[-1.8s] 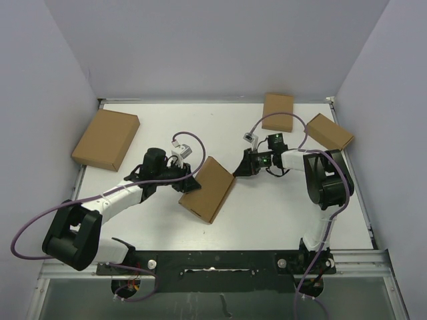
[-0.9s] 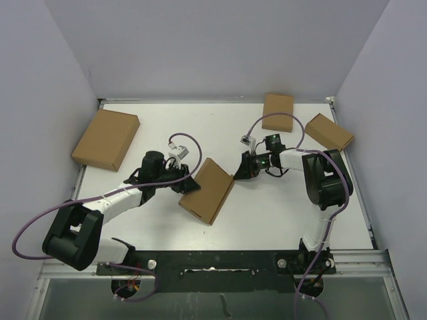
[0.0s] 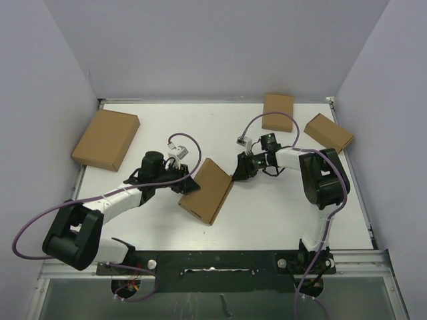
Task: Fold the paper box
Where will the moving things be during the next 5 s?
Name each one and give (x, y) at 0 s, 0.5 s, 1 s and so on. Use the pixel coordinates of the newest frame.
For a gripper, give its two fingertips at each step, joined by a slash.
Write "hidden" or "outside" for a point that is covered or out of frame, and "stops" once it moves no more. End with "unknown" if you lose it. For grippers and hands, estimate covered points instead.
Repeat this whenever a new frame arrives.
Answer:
flat brown cardboard box: (206, 191) (206, 192) (204, 194) (202, 194) (200, 194) (199, 192) stops
robot's left gripper: (196, 185)/(199, 187) (195, 186)/(199, 187) (192, 188)/(195, 189) (189, 189)/(192, 189) (186, 189)/(189, 189) (186, 187)/(188, 186) (185, 187)/(187, 186) (185, 186)/(187, 185) (184, 185)/(185, 182) stops

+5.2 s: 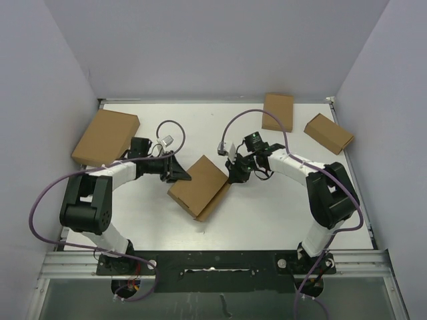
robot's left gripper: (189, 180)/(191, 178) (193, 178)/(195, 176) (194, 175)/(196, 174) (194, 176)/(196, 174) (194, 175)/(197, 173) (186, 173)/(194, 169) (174, 178)/(181, 176) (184, 223)/(192, 219) (191, 214)/(195, 210) (189, 216)/(192, 213) (187, 216)/(190, 214)
robot's right gripper: (228, 182)/(229, 181) (231, 180)/(232, 176) (240, 201)/(237, 177) (226, 198)/(218, 178) (223, 195)/(217, 182) (223, 196)/(218, 185) (222, 195)/(217, 184) (221, 194)/(216, 184) stops

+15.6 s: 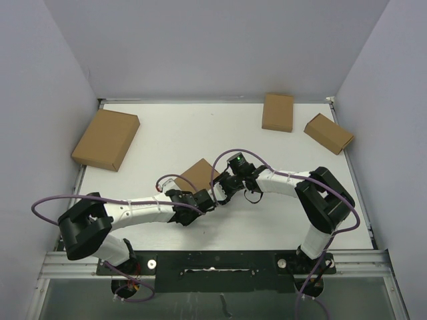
robot's left gripper: (191, 215)/(191, 214) (189, 214)/(190, 213) (185, 210)/(189, 206) (169, 202)/(188, 200) (190, 196)/(202, 216) (192, 201)/(202, 221) (188, 200)/(200, 215) (191, 199)/(195, 203) (191, 198)/(197, 204) (175, 181)/(194, 189) (170, 172)/(183, 169)
robot's right gripper: (216, 193)/(211, 185) (216, 193)/(211, 185) (216, 193)/(211, 186) (215, 193)/(211, 186) (214, 193)/(210, 186) (215, 193)/(211, 185) (216, 193)/(212, 185) (217, 192)/(213, 185) (218, 195)/(213, 184) (228, 189)/(223, 172) (226, 188)/(221, 173)

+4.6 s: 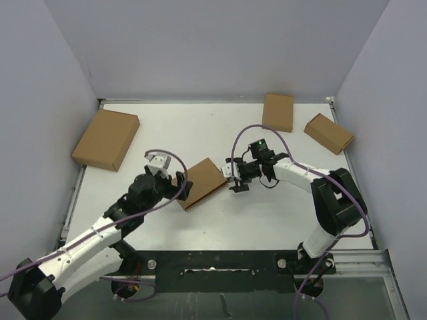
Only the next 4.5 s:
flat brown cardboard box: (198, 184) (197, 184) (195, 184) (197, 186) (199, 187) (201, 185) (205, 181) (207, 181) (206, 181) (212, 176)
robot's left gripper: (172, 177)/(192, 182) (172, 173)/(184, 171) (181, 174)/(188, 174) (180, 174)/(192, 173) (168, 182)/(183, 180) (178, 186)/(189, 183) (189, 192)/(201, 191) (174, 183)/(191, 180) (175, 193)/(191, 188) (176, 194)/(191, 186)
robot's right gripper: (229, 188)/(224, 172) (225, 188)/(221, 173) (222, 180)/(221, 176) (235, 172)/(235, 162) (226, 192)/(226, 191) (220, 193)/(220, 193) (228, 186)/(228, 186) (231, 181)/(236, 173) (220, 183)/(225, 182) (225, 182)/(226, 183)

